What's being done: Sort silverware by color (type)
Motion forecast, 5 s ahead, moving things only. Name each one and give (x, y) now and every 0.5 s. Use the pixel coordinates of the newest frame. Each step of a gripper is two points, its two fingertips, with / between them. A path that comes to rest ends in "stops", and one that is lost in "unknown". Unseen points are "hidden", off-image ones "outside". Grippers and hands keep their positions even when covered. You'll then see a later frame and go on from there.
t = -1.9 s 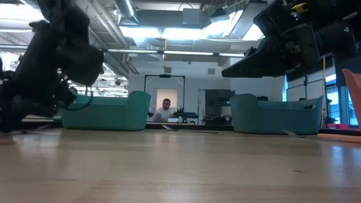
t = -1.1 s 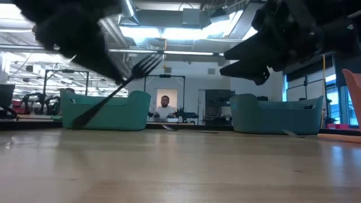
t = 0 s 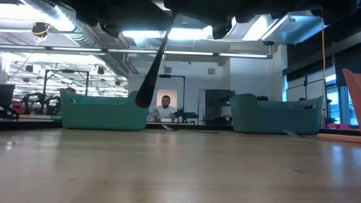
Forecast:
silver fork: (158, 59) (178, 51) hidden hidden hidden hidden hidden hidden hidden hidden hidden
robot's left gripper: (173, 24)/(173, 24) (172, 25)/(172, 23) (165, 21)/(163, 17) (166, 22)/(163, 18) (170, 27)/(169, 24) (170, 27)/(169, 24) (172, 28)/(170, 24) (170, 46)/(168, 43) (149, 48)/(146, 45) (155, 46)/(150, 44) (159, 51)/(155, 48)
robot's right gripper: outside/(166, 2) (175, 2)/(175, 2) outside outside outside outside (334, 28)/(332, 40) (245, 72)/(250, 73) (204, 90)/(210, 91) (186, 104)/(192, 106) (180, 122)/(187, 123)

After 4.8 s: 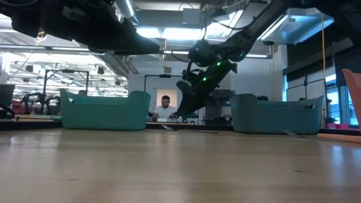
silver fork: (190, 130) (190, 130) (190, 130) (190, 130) (190, 130) (190, 130) (193, 123) (211, 95) (278, 45) hidden hidden
robot's left gripper: (159, 49)/(154, 47) (160, 51)/(155, 49) (159, 51)/(155, 49) (159, 52)/(155, 50) (159, 54)/(155, 52) (159, 54)/(155, 52) (159, 53)/(155, 52) (156, 50)/(150, 48) (153, 29)/(146, 22) (157, 19)/(150, 11) (156, 18)/(149, 10)
robot's right gripper: (180, 111)/(186, 112) (182, 125)/(188, 125) (190, 130)/(195, 129) (194, 129)/(198, 128) (192, 128)/(194, 128) (193, 133)/(196, 132) (195, 132)/(195, 132) (206, 96)/(206, 96) (262, 47)/(262, 47) outside outside

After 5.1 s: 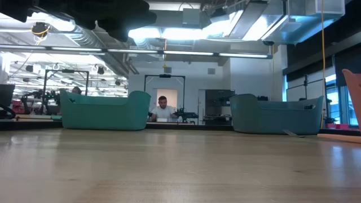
fork with orange handle: (325, 136) (325, 136) (325, 136) (325, 136) (325, 136) (325, 136) (325, 136) (325, 136) (325, 136) (325, 136) (313, 127)
salmon pink basket: (355, 101) (355, 101) (345, 111) stops
robot's left gripper: (156, 18)/(149, 10) (156, 18)/(149, 10) (156, 18)/(150, 10) (154, 15)/(146, 6) (154, 15)/(146, 6) (154, 15)/(146, 6) (153, 17)/(146, 8) (154, 19)/(147, 11) (158, 30)/(153, 23) (163, 35)/(159, 29) (163, 35)/(159, 29)
robot's right gripper: outside outside outside outside outside outside (346, 36)/(356, 39) (314, 91)/(322, 91) (312, 120)/(318, 120) (315, 138)/(321, 138) (316, 140)/(319, 140)

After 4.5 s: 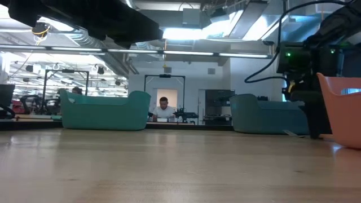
fork with orange handle: (325, 136) (313, 127) (302, 118) (292, 108) (286, 97) (279, 86) (276, 86) (268, 82) (251, 70) (227, 58) (209, 63)
robot's left gripper: (163, 35)/(159, 29) (163, 35)/(159, 29) (163, 35)/(159, 30) (162, 36)/(158, 31) (162, 36)/(158, 31) (161, 38)/(157, 32) (162, 38)/(158, 32) (162, 38)/(158, 32) (166, 43)/(164, 39) (177, 43)/(180, 38) (182, 32)/(189, 27)
robot's right gripper: (315, 138)/(321, 138) (316, 140)/(319, 140) (300, 129)/(300, 129) (282, 101)/(282, 101) (265, 67)/(265, 67) (269, 81)/(269, 81) (266, 88)/(267, 88) (264, 87)/(264, 87) (244, 69)/(244, 69) (216, 49)/(216, 49) (198, 51)/(198, 52)

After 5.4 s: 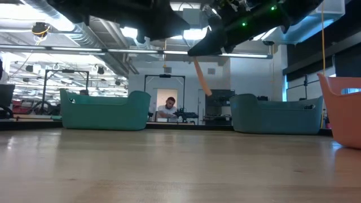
fork with orange handle: (197, 64) (194, 61) (174, 58) (133, 60) (103, 82) (98, 99) hidden hidden hidden hidden hidden
robot's left gripper: (182, 32)/(189, 27) (182, 35)/(187, 33) (178, 34)/(178, 34) (136, 32)/(136, 32) (116, 61)/(116, 61) (108, 97)/(108, 97) (109, 102)/(109, 103) (114, 92)/(114, 95) (141, 49)/(141, 48) (128, 44)/(126, 41) (116, 53)/(114, 50)
robot's right gripper: (189, 53)/(190, 53) (187, 48)/(187, 48) (189, 46)/(192, 48) (194, 59)/(197, 61) (194, 70)/(197, 71) (196, 75)/(200, 75) (197, 76)/(200, 76) (199, 78)/(202, 78) (206, 65)/(207, 68) (226, 61)/(226, 63) (248, 65)/(248, 66)

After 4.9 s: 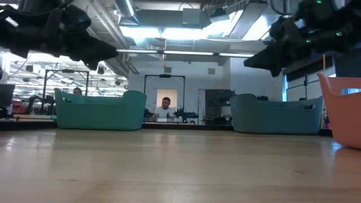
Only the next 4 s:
robot's left gripper: (119, 52)/(117, 49) (110, 61)/(108, 58) (103, 54)/(100, 51) (96, 47)/(93, 43) (94, 52)/(91, 48) stops
robot's right gripper: (243, 64)/(243, 64) (262, 72)/(262, 72) (268, 69)/(268, 69) (273, 75)/(273, 75) stops

